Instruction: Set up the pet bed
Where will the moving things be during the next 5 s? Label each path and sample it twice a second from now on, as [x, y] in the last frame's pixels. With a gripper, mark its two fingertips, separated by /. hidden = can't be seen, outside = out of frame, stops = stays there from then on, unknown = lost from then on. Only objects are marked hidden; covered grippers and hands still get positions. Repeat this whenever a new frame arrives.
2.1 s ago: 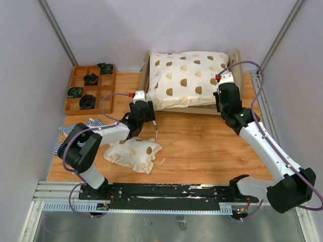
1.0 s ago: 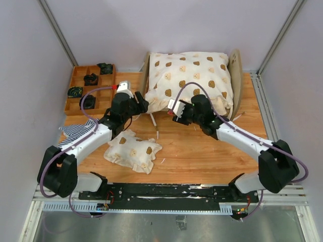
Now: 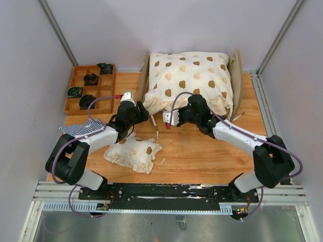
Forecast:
cream bear-print mattress cushion: [189, 83] [189, 84] [189, 84] [189, 85] [189, 85] [189, 85] [179, 89] [176, 91] stops
wooden pet bed frame: [192, 84] [192, 84] [192, 84] [192, 84] [192, 84] [191, 84] [180, 90] [177, 92] stops
robot's left gripper: [138, 114]/[148, 112] [133, 113]/[143, 110] [132, 109]/[142, 107] [135, 100]/[146, 99] [144, 101]/[156, 103] [151, 106]/[162, 109] [161, 110]/[171, 115] [183, 113]/[193, 119] [197, 114]/[208, 119] [198, 113]/[198, 113] [191, 99]/[191, 99]
robot's right gripper: [174, 111]/[174, 110] [177, 123]/[177, 122] [179, 118]/[181, 111] [207, 111]/[215, 108] [234, 106]/[246, 106] [236, 100]/[239, 100] [226, 106]/[228, 106] [221, 112]/[229, 111] [227, 123]/[235, 123] [218, 124]/[225, 124] [211, 125]/[217, 124]

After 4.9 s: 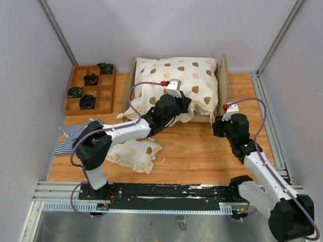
robot's left gripper: [191, 99]/[191, 99] [191, 100]/[191, 100] [190, 100]/[190, 100] [189, 102]/[189, 102] [188, 103]/[188, 103] [188, 103]/[188, 103] [187, 104]/[187, 104] [188, 106]/[188, 106] stops
robot's right gripper: [213, 125]/[219, 124] [207, 125]/[213, 124] [210, 122]/[211, 122] [203, 115]/[203, 115] [200, 117]/[207, 115] [196, 121]/[202, 118] [206, 128]/[212, 124] [209, 130]/[211, 128] [219, 116]/[219, 116] [220, 98]/[221, 98] [220, 97]/[220, 96]

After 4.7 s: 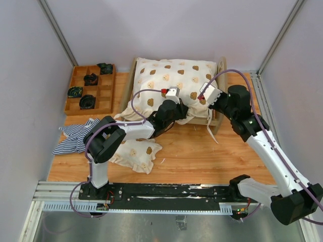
cream bear-print mattress cushion: [174, 91] [174, 91] [174, 91] [174, 91] [174, 91] [174, 91] [174, 89] [175, 86] [176, 83] stops
wooden pet bed frame: [175, 93] [175, 93] [175, 93] [175, 93] [175, 93] [175, 93] [176, 92] [178, 89] [181, 86] stops
robot's right gripper: [218, 97]/[219, 96] [221, 100]/[221, 100] [226, 93]/[226, 93] [221, 94]/[221, 94] [216, 106]/[216, 106] [210, 109]/[215, 103] [221, 108]/[227, 106] [227, 96]/[231, 95] [227, 92]/[234, 90] [232, 107]/[239, 108] [216, 125]/[221, 127]

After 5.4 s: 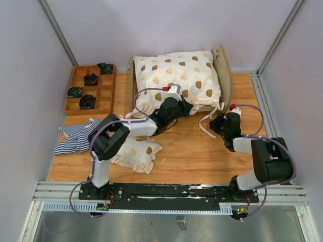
robot's left gripper: [192, 105]/[192, 105] [192, 105]/[192, 105] [185, 106]/[191, 106] [193, 124]/[200, 127] [201, 130]/[208, 133] [203, 133]/[209, 135] [206, 136]/[210, 136] [204, 133]/[208, 132] [205, 137]/[209, 136] [207, 137]/[207, 137] [206, 133]/[206, 133]
robot's right gripper: [211, 122]/[215, 124] [211, 122]/[212, 122] [216, 127]/[216, 127] [207, 131]/[207, 131] [205, 135]/[205, 135] [205, 137]/[206, 137] [206, 138]/[206, 138] [206, 143]/[207, 143] [205, 141]/[206, 141] [210, 139]/[214, 141] [213, 136]/[216, 141]

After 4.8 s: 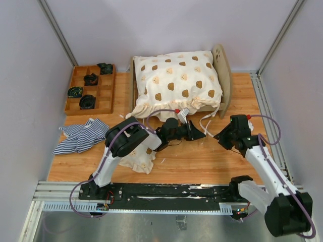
robot's left gripper: [205, 135]/[205, 135] [204, 131]/[204, 131] [204, 130]/[204, 130] [203, 131]/[203, 131] [202, 131]/[202, 131] [200, 132]/[200, 132] [198, 135]/[198, 135] [199, 134]/[199, 134] [198, 129]/[201, 130] [200, 120]/[204, 121] [197, 120]/[201, 122]
robot's right gripper: [215, 137]/[219, 141] [211, 136]/[213, 142] [211, 133]/[212, 139] [212, 136]/[212, 137] [226, 119]/[227, 120] [220, 111]/[220, 111] [221, 109]/[221, 109] [217, 109]/[217, 108] stops

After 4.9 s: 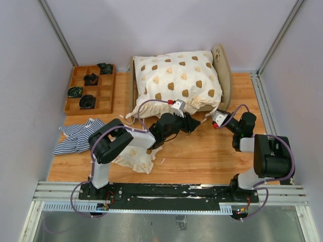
robot's left gripper: [196, 120]/[200, 122] [209, 118]/[213, 124] [211, 113]/[215, 120] [215, 115]/[217, 121] [211, 113]/[214, 120] [215, 111]/[218, 115] [217, 119]/[217, 121] [218, 119]/[219, 121] [214, 122]/[215, 125] [203, 109]/[206, 113] [208, 107]/[210, 112]

